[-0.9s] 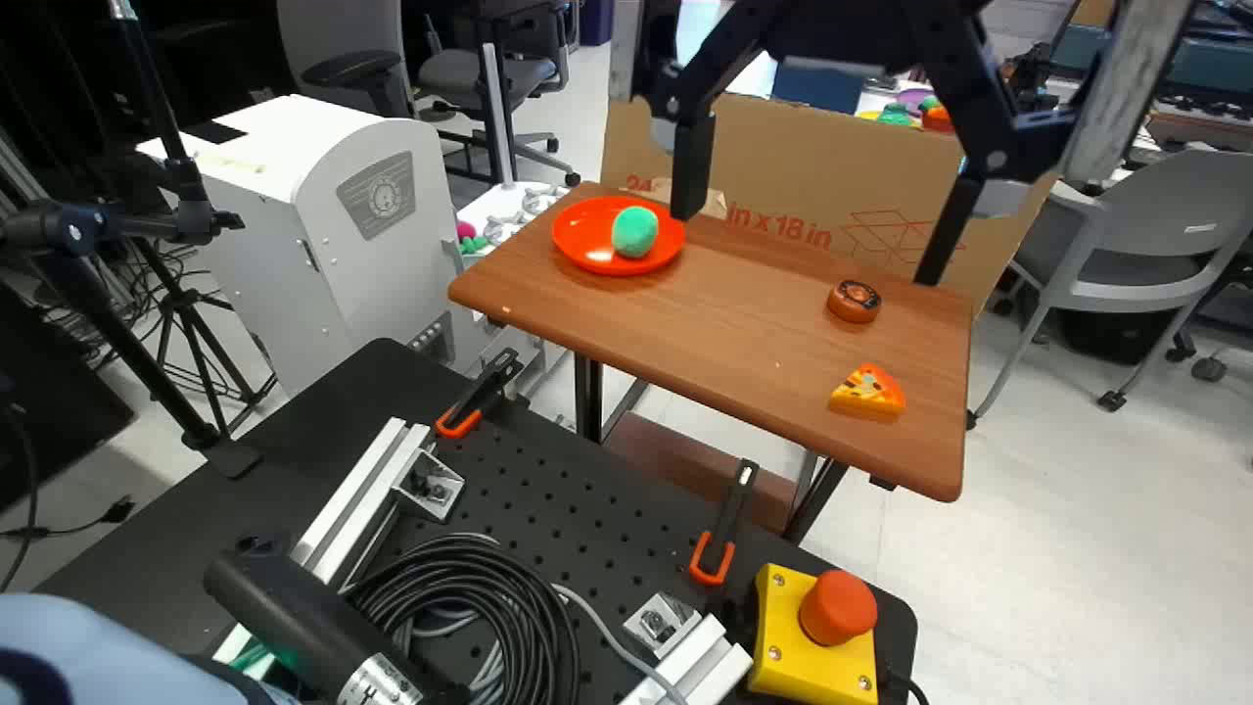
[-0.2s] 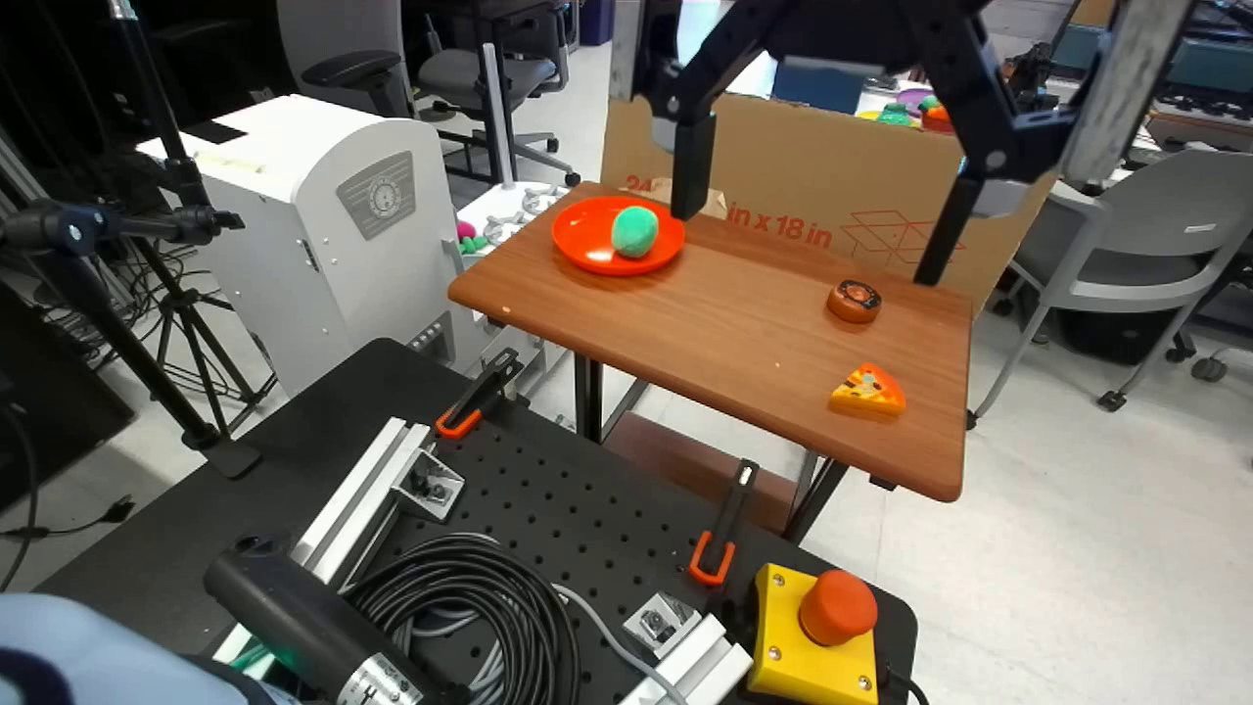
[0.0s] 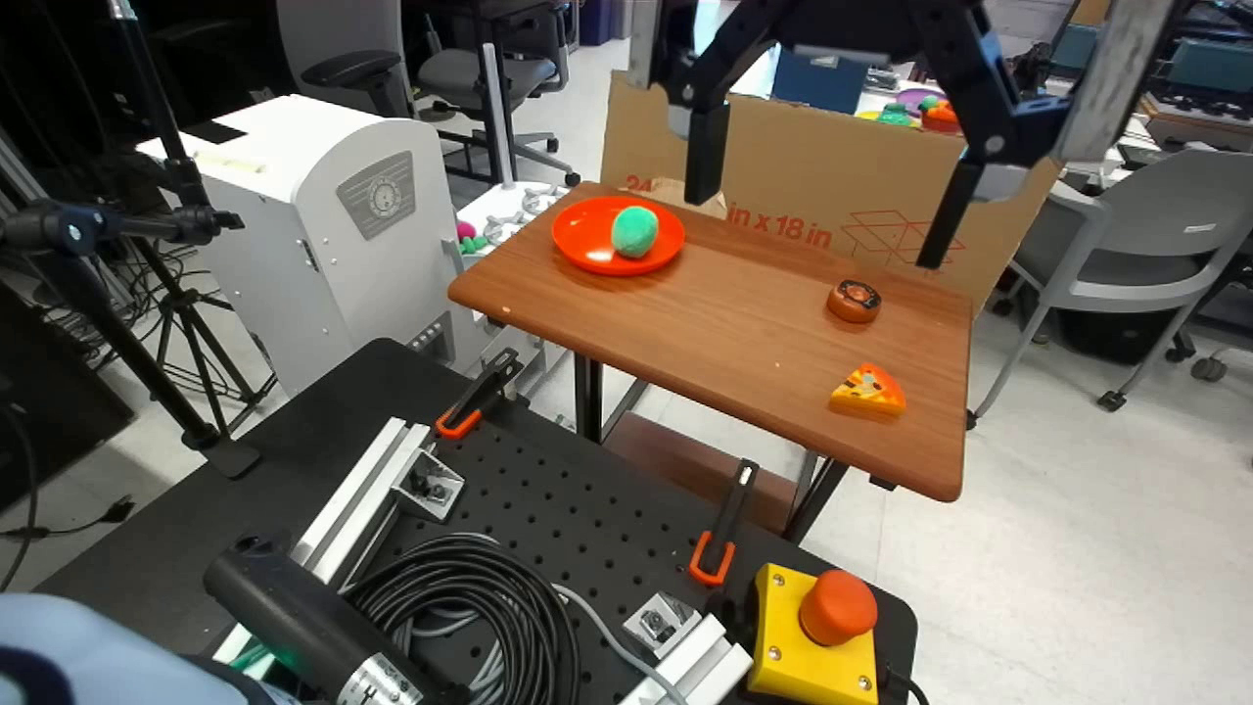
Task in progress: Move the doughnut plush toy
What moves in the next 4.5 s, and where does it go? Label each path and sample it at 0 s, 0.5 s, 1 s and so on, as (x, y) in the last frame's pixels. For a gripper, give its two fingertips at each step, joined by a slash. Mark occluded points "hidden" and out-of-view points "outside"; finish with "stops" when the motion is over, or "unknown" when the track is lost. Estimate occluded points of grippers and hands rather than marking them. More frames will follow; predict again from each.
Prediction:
brown doughnut plush toy: (854, 302) (854, 302) (854, 302) (854, 302) (854, 302) (854, 302) (854, 302) (853, 301) (838, 295) (760, 290)
gripper: (929, 253)/(718, 200) (950, 154)/(797, 124) (990, 181)/(874, 151) (985, 244)/(896, 214) (920, 277)/(850, 249) (904, 280)/(841, 254) (900, 302)/(841, 276) (882, 316)/(836, 296) (871, 303)/(830, 287) (782, 301)/(737, 289)

